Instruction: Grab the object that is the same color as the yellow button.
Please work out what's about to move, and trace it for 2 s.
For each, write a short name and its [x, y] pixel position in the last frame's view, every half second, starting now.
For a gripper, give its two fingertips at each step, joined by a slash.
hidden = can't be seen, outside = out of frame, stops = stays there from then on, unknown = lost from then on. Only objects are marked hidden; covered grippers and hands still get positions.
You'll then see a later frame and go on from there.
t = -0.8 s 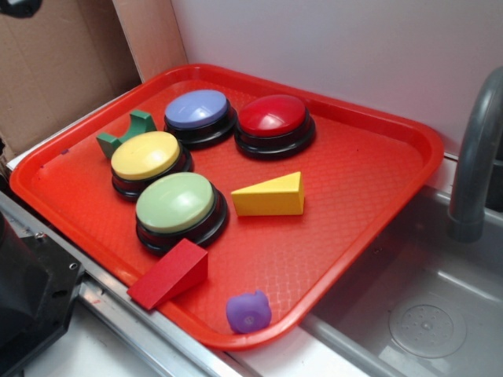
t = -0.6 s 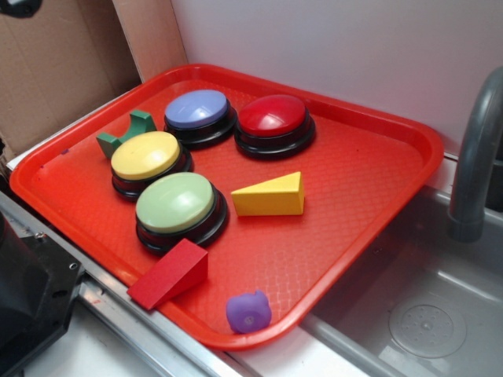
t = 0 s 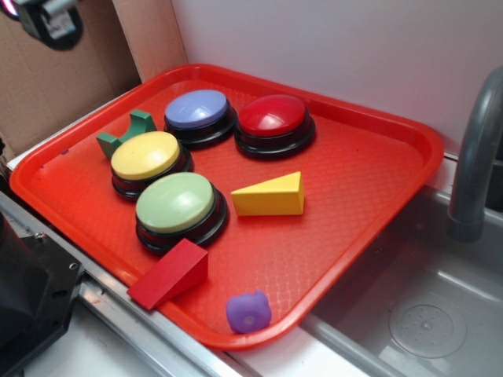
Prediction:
robot's right gripper: [42, 24]/[74, 46] [141, 83]/[167, 119] [218, 139]/[240, 180] [262, 183]/[281, 226] [270, 199]/[284, 228]

